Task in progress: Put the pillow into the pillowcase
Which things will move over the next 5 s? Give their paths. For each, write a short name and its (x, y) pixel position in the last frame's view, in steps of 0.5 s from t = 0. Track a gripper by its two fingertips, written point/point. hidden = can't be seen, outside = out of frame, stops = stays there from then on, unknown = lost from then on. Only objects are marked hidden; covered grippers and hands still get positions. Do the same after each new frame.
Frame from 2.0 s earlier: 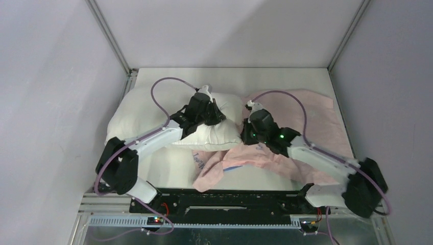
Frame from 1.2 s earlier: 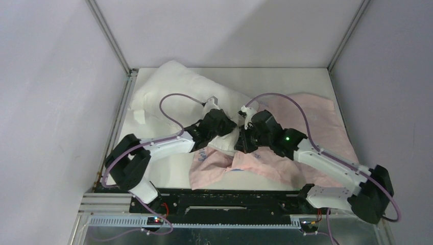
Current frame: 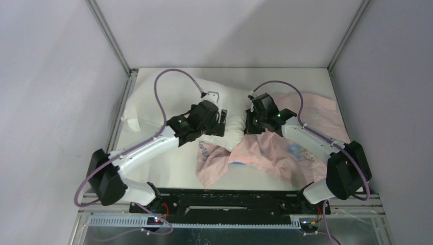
white pillow: (186, 112) (187, 121) (188, 126) (189, 127) (189, 128) (189, 128) stops
pink and blue pillowcase: (287, 141) (289, 135) (291, 132) (293, 132) (294, 133) (294, 133) (294, 134) (295, 140) (295, 141) (292, 140) (289, 136)
robot's left gripper: (204, 124)/(223, 128) (234, 136)/(234, 136) (234, 120)/(248, 124) (242, 122)/(242, 122) (249, 123)/(249, 123) (229, 118)/(241, 116) (217, 95)/(233, 96) (226, 109)/(226, 109) (226, 109)/(226, 109) (229, 110)/(229, 110) (223, 99)/(223, 99)
robot's right gripper: (244, 132)/(244, 132) (251, 127)/(251, 127) (254, 122)/(254, 122) (253, 120)/(253, 120) (247, 140)/(247, 140) (252, 141)/(252, 141) (250, 136)/(251, 136) (238, 117)/(251, 114) (240, 108)/(247, 106) (231, 93)/(231, 93) (221, 98)/(221, 98)

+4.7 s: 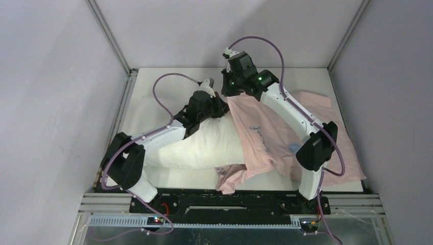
white pillow: (188, 133) (189, 130) (189, 129) (189, 129) (190, 128) (190, 128) (190, 129) (193, 132) (194, 133) (194, 136) (194, 140)
pink and blue pillowcase: (291, 140) (287, 131) (286, 127) (287, 127) (289, 127) (291, 127) (293, 127) (294, 128) (294, 129) (292, 125) (288, 120)
robot's left gripper: (231, 107)/(231, 107) (220, 93)/(220, 93) (203, 91)/(218, 89) (204, 120)/(221, 122) (215, 119)/(215, 119) (221, 118)/(221, 118) (226, 121)/(226, 121) (233, 130)/(233, 130) (235, 130)/(235, 130) stops
robot's right gripper: (222, 93)/(222, 93) (222, 103)/(229, 102) (240, 120)/(256, 116) (241, 133)/(253, 129) (249, 131)/(249, 131) (232, 127)/(232, 127) (236, 144)/(239, 143) (236, 99)/(247, 97) (248, 95)/(257, 93) (242, 86)/(242, 86) (226, 93)/(231, 92)

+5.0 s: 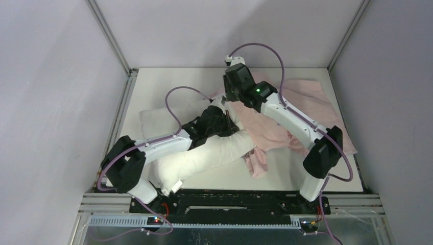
white pillow: (194, 140) (194, 138) (194, 138) (192, 136) (191, 135) (190, 134) (190, 134) (193, 125) (206, 132) (222, 139) (223, 138)
pink and blue pillowcase: (288, 120) (284, 120) (285, 119) (284, 119) (284, 120) (284, 120) (284, 119) (289, 123) (291, 123) (281, 103) (276, 99)
robot's left gripper: (238, 129)/(238, 129) (230, 122)/(230, 122) (229, 121)/(229, 121) (226, 119)/(226, 119) (221, 115)/(221, 115) (222, 113)/(222, 113) (222, 112)/(222, 112) (224, 104)/(224, 104) (235, 111)/(235, 111) (238, 88)/(251, 89) (225, 124)/(243, 131)
robot's right gripper: (227, 94)/(233, 93) (233, 99)/(251, 96) (248, 121)/(267, 119) (252, 147)/(269, 145) (249, 144)/(249, 143) (236, 141)/(245, 139) (245, 147)/(258, 147) (228, 135)/(228, 135) (243, 105)/(243, 105) (236, 85)/(236, 85) (234, 83)/(234, 83)

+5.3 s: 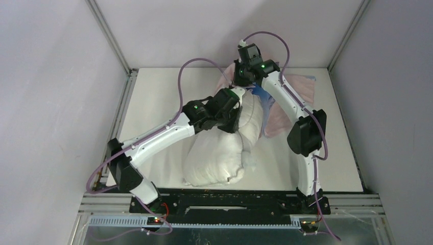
white pillow: (223, 138) (216, 124) (216, 122) (216, 121) (217, 126) (203, 120) (199, 117) (204, 117) (211, 119) (217, 121) (213, 125)
pink and blue pillowcase: (274, 97) (268, 93) (267, 92) (265, 90) (250, 82) (261, 81) (251, 79) (251, 90) (256, 109) (260, 128) (257, 130)
robot's left gripper: (234, 126)/(236, 127) (214, 113)/(214, 113) (213, 112)/(213, 112) (208, 109)/(208, 109) (213, 104)/(213, 104) (188, 96)/(197, 87) (150, 93)/(167, 83) (166, 134)/(179, 124) (175, 123)/(175, 123) (179, 113)/(179, 113) (158, 122)/(173, 112)
robot's right gripper: (234, 83)/(234, 83) (235, 79)/(254, 76) (243, 97)/(258, 93) (255, 86)/(255, 86) (218, 77)/(218, 77) (214, 104)/(228, 99) (215, 94)/(233, 86) (210, 100)/(222, 93) (214, 107)/(214, 107) (210, 155)/(211, 154) (216, 142)/(231, 132)

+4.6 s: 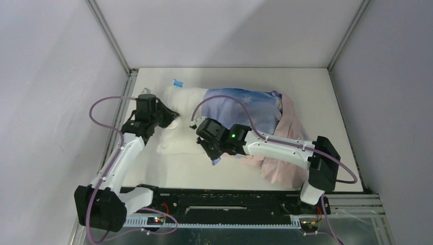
white pillow: (216, 122) (213, 125) (210, 128) (205, 125) (202, 123) (200, 122) (200, 122) (201, 120) (208, 119) (211, 124) (215, 130)
pink and blue pillowcase: (259, 129) (256, 130) (254, 132) (250, 125) (248, 122) (247, 122) (248, 121) (250, 116) (254, 119) (266, 123) (280, 124)
robot's left gripper: (177, 114)/(177, 114) (159, 118)/(174, 109) (202, 122)/(220, 123) (198, 115)/(198, 115) (191, 115)/(191, 115) (192, 116)/(192, 116) (191, 116)/(191, 116) (171, 117)/(187, 114) (157, 134)/(177, 129) (173, 121)/(173, 121) (192, 109)/(192, 109)
robot's right gripper: (209, 154)/(210, 153) (224, 133)/(241, 125) (270, 132)/(289, 132) (289, 120)/(289, 120) (322, 81)/(329, 84) (265, 95)/(285, 94) (227, 151)/(245, 139) (243, 134)/(243, 134) (246, 119)/(246, 119) (247, 112)/(247, 112) (268, 89)/(268, 89)

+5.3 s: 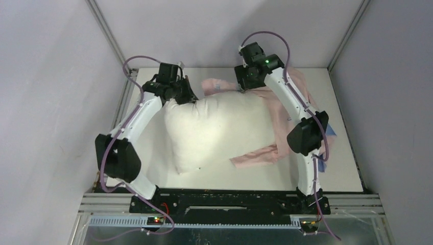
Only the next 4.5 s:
pink and blue pillowcase: (283, 120) (283, 122) (289, 120) (293, 122) (290, 119) (270, 107) (272, 106) (273, 106) (269, 103) (265, 100)
robot's left gripper: (198, 100)/(198, 100) (185, 95)/(191, 93) (163, 119)/(180, 110) (181, 125)/(186, 120) (187, 122)/(187, 122) (184, 123)/(184, 123) (182, 125)/(182, 125) (180, 125)/(180, 125) (181, 123)/(181, 123) (185, 124)/(185, 124)
robot's right gripper: (243, 90)/(257, 86) (248, 75)/(266, 70) (247, 94)/(263, 89) (255, 87)/(266, 84) (249, 78)/(249, 78) (224, 107)/(234, 102) (261, 120)/(276, 117) (272, 123)/(274, 122) (239, 124)/(239, 124) (225, 98)/(225, 98)

